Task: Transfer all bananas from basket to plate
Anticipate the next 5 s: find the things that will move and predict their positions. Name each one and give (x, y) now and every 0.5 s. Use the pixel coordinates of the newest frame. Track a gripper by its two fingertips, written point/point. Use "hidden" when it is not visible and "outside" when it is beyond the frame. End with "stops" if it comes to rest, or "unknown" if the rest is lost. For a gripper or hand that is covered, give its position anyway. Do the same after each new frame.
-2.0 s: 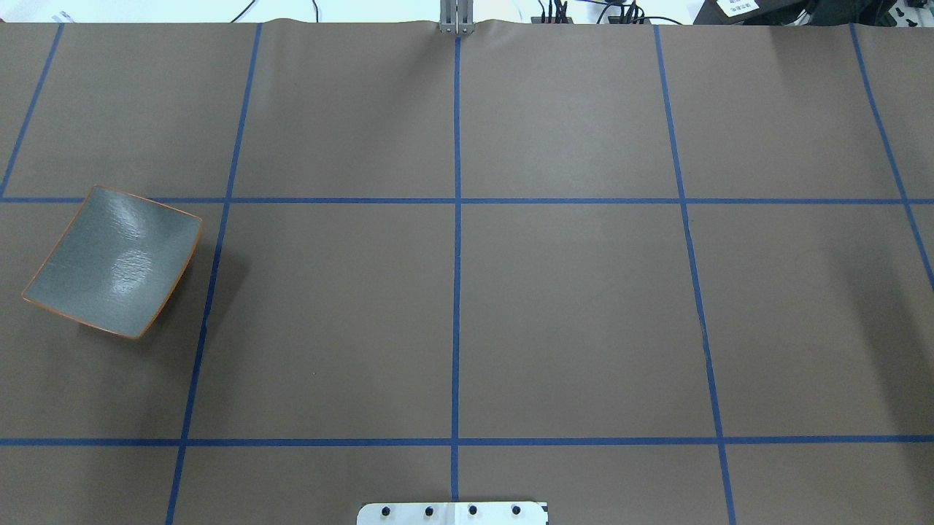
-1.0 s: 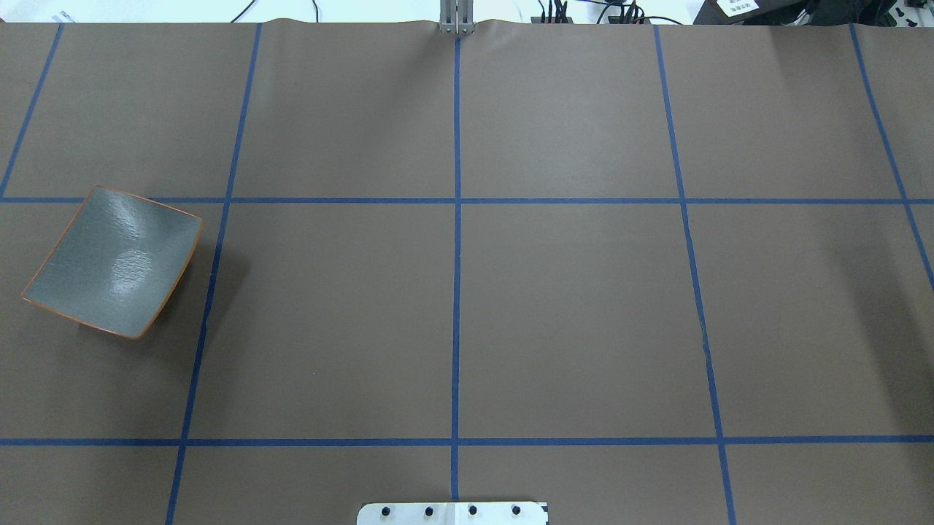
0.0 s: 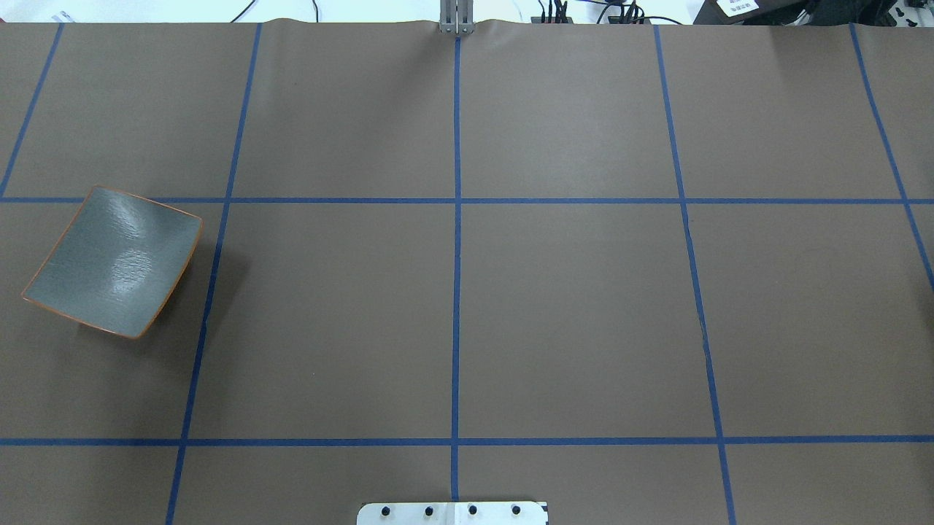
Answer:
slender yellow banana: hidden hidden (909, 234) (895, 203) stops
robot's right gripper: outside outside outside outside outside (884, 172)/(930, 175) (880, 183)/(927, 191) (877, 189)/(922, 200) (862, 201)/(905, 213) (864, 206)/(905, 217) (863, 210)/(902, 220)

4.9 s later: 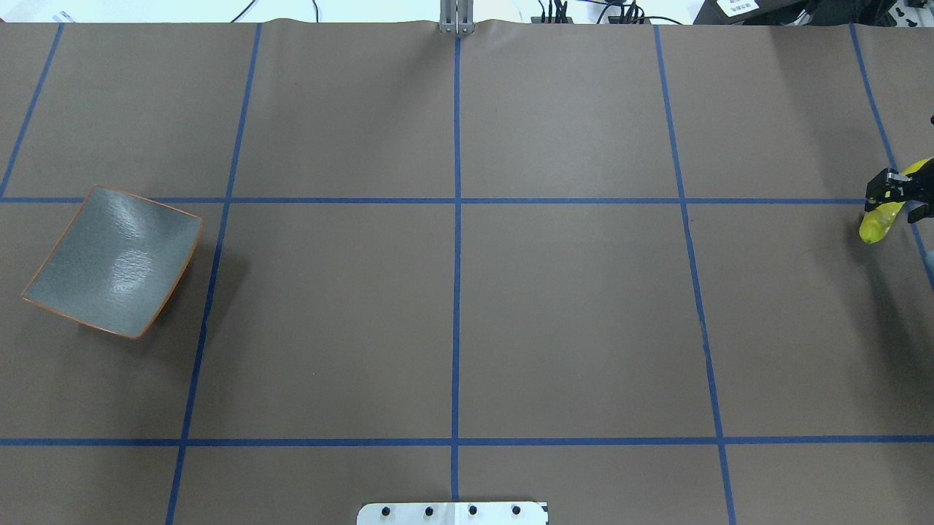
slender yellow banana: (892, 204) (890, 191) (879, 162) (826, 100) (761, 81) (679, 87) (633, 73) (590, 66) (555, 63) (517, 81) (479, 117)
robot's left gripper: outside outside outside outside outside/(39, 105) (162, 95)/(199, 111) (272, 152)/(309, 150) (334, 189)/(369, 163) (392, 207)/(420, 162) (415, 210)/(437, 153) (421, 204)/(439, 142)
robot's right gripper: (864, 209)/(903, 219) (866, 213)/(888, 218) (852, 180)/(873, 184) (800, 110)/(822, 113) (734, 102)/(755, 106) (645, 108)/(664, 117) (596, 80)/(612, 97) (557, 68)/(571, 91) (523, 56)/(533, 83) (486, 71)/(496, 99) (446, 116)/(456, 142)

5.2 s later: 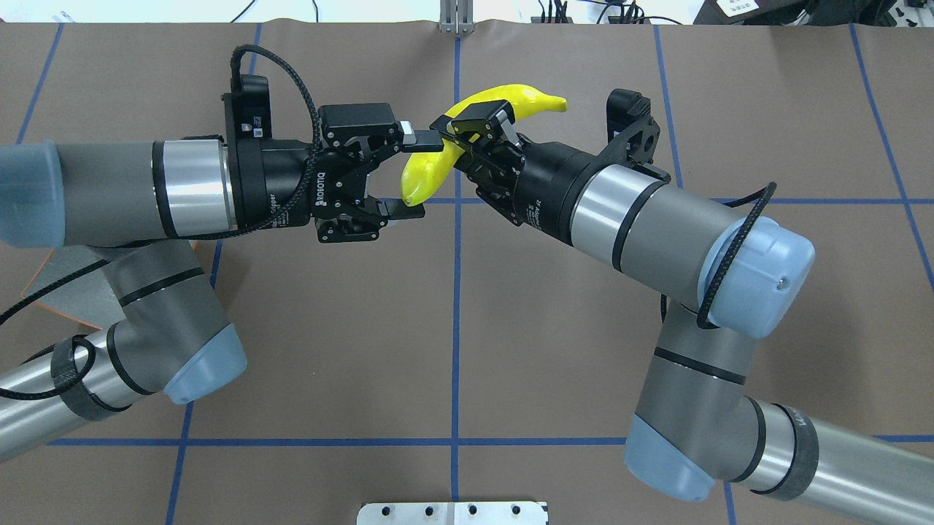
slender yellow banana: (466, 133) (462, 134) (462, 135) (465, 142) (411, 163) (323, 191) (237, 214) (162, 232) (125, 250) (110, 256) (108, 258)
robot's left gripper: (422, 203)/(439, 142) (428, 196)/(438, 155) (431, 198)/(439, 163) (438, 200)/(444, 176) (414, 218)/(420, 196) (318, 251)/(319, 232) (211, 260)/(210, 243) (143, 278)/(142, 263) (103, 300)/(100, 286) (93, 301)/(85, 274) (96, 265)/(82, 228)
robot's right gripper: (435, 125)/(446, 151) (430, 127)/(440, 154) (429, 127)/(439, 154) (431, 105)/(456, 162) (464, 107)/(498, 161) (568, 100)/(614, 140) (726, 106)/(781, 122) (885, 113)/outside (922, 113)/outside (929, 109)/outside outside

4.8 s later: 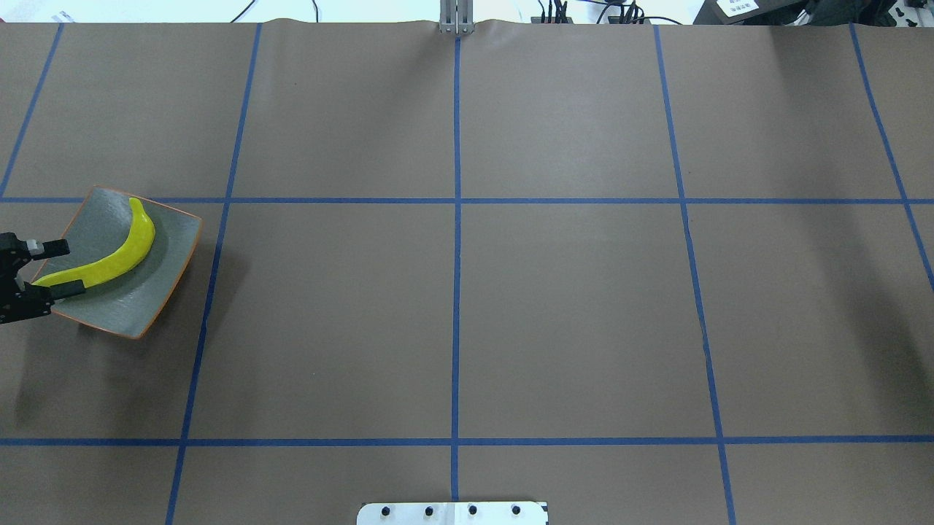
robot's left gripper: (85, 284)/(71, 248) (101, 225)/(97, 186) (37, 149)/(58, 132) outside/(24, 123) outside/(15, 123) outside/(13, 123) outside/(11, 123) outside/(11, 123) outside/(11, 124) outside/(12, 125) (7, 94)/(39, 95)

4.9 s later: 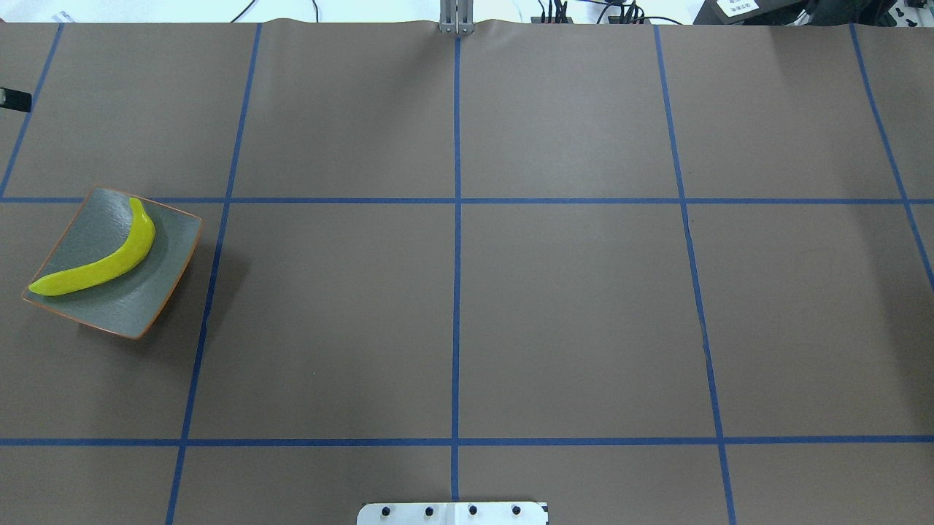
thick dark-tipped banana: hidden (912, 120) (792, 85) (655, 77) (555, 113) (503, 146) (479, 154) (466, 163) (458, 173) (400, 194) (331, 217)
robot's left gripper: outside/(31, 103) (129, 83)/(160, 72) (282, 114)/(319, 93) (359, 149)/(401, 122) (383, 185)/(426, 159) (391, 202)/(433, 177) (398, 218)/(440, 196) (410, 226)/(447, 209) (425, 225)/(444, 217) (421, 227)/(438, 218) (346, 250)/(362, 245)
robot's right gripper: outside (918, 112)/outside (784, 72)/(805, 85) (648, 52)/(669, 72) (546, 103)/(567, 122) (495, 139)/(518, 155) (478, 140)/(502, 157) (468, 147)/(492, 163) (458, 159)/(483, 175) (452, 146)/(491, 173) (518, 108)/(576, 149)

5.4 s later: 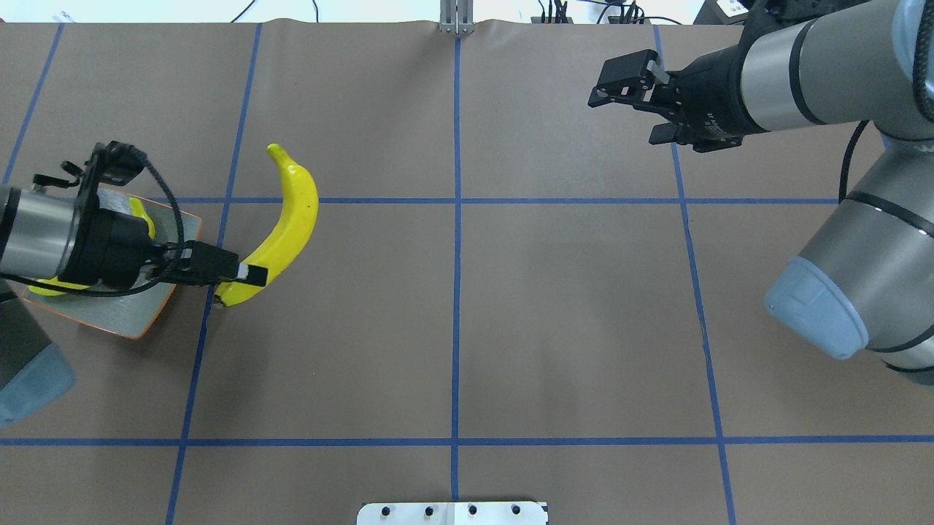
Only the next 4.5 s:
thick dark-tipped banana: (283, 233) (191, 267) (148, 276) (133, 274) stops
robot's left gripper: (251, 279)/(265, 277) (156, 312)/(167, 313) (116, 318)/(126, 321) (99, 299)/(110, 303) (76, 252)/(98, 260) (93, 200)/(113, 203) (108, 181)/(129, 183) (112, 176)/(132, 179) stops
robot's right gripper: (594, 101)/(649, 135) (711, 100)/(767, 117) (819, 103)/(876, 111) (838, 104)/(896, 110) (883, 118)/outside outside outside outside outside outside

